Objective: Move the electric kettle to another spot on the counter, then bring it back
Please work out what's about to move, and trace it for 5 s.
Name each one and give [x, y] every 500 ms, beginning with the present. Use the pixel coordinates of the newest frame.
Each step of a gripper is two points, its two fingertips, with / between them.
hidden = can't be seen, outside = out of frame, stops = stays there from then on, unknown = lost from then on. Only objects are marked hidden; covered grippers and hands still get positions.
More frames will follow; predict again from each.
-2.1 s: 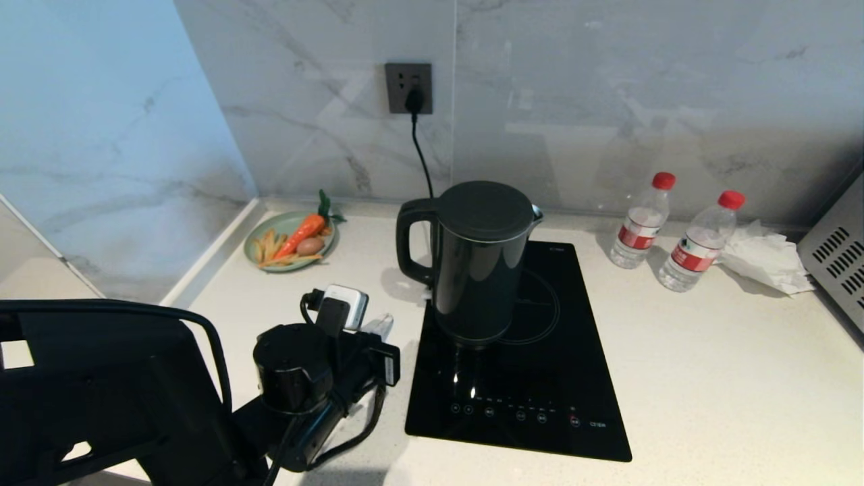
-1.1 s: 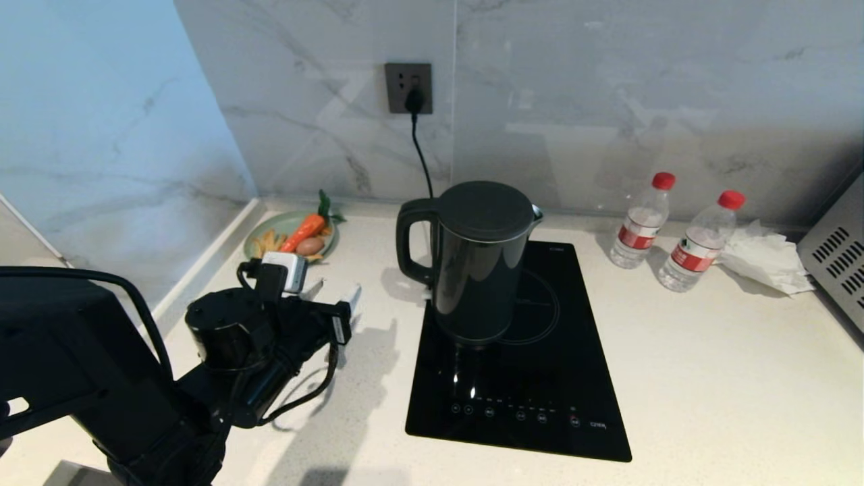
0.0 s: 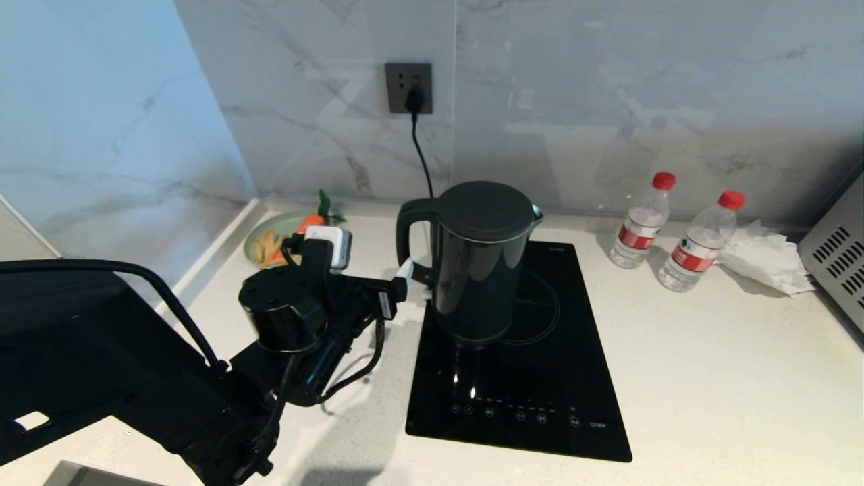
robot's left gripper: [349, 253]/[412, 257] [353, 252]/[417, 255] [361, 248]/[426, 252] [369, 243]/[432, 246] [370, 236]/[433, 238] [374, 227]/[437, 229] [381, 231]/[430, 232] [395, 231]/[405, 231] [385, 232]/[395, 232] [384, 229]/[395, 229] [390, 249]/[401, 250]

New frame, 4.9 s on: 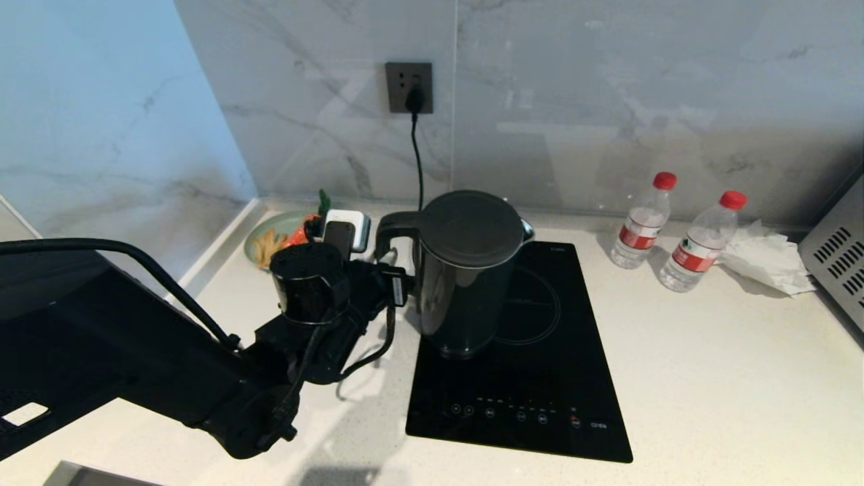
dark electric kettle: [462, 269] [471, 275] [464, 276] [456, 274] [453, 274] [451, 275] [450, 275] [446, 276] [447, 278] [451, 277] [456, 276]
robot's left gripper: [388, 247]/[399, 248] [397, 256]/[408, 258] [384, 257]/[395, 258] [373, 257]/[384, 258] [370, 260]/[381, 261] [364, 263]/[376, 263] [365, 267]/[377, 267] [361, 274]/[373, 274] [365, 285]/[378, 285] [380, 297]/[393, 297] [384, 295]/[397, 295]

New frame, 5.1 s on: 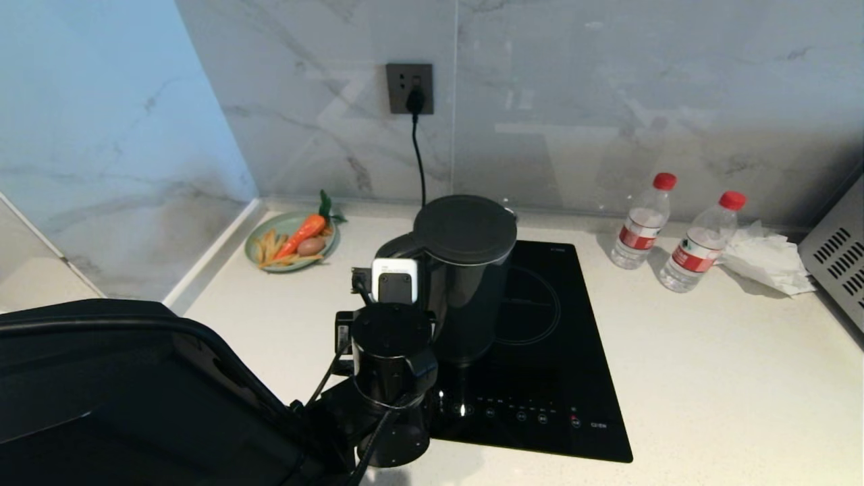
robot's left gripper: [385, 294]/[398, 294] [372, 291]/[416, 292] [351, 306]/[415, 307] [328, 333]/[401, 334] [342, 358]/[388, 363] [366, 342]/[368, 342] [366, 338]/[372, 339] [348, 335]/[390, 337] [342, 323]/[400, 326] [350, 329]/[414, 334] [353, 329]/[418, 334]

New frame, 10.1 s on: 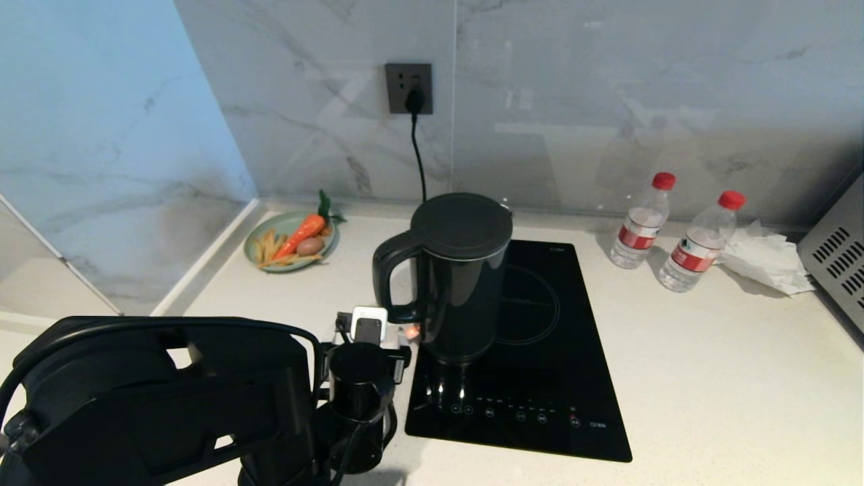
robot's left gripper: [338, 327]/[403, 330] [334, 333]/[397, 337] [344, 334]/[407, 339] [344, 331]/[407, 335] [342, 328]/[405, 332] [343, 333]/[405, 338] [348, 332]/[412, 337] [346, 333]/[410, 339] [320, 363]/[386, 366] [309, 358]/[378, 359] [314, 358]/[355, 358]

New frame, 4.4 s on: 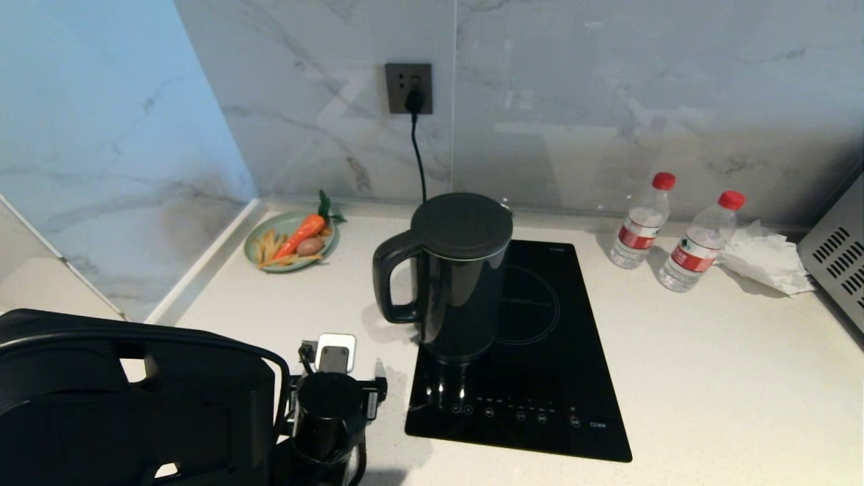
robot's left gripper: [310, 359]/[379, 360] [312, 358]/[361, 359] [322, 344]/[324, 344] [316, 328]/[318, 328] [334, 354]/[336, 354] [345, 347]/[348, 347] [361, 337]/[392, 334] [362, 324]/[426, 313] [351, 307]/[422, 290] [335, 301]/[408, 282] [338, 288]/[412, 270]

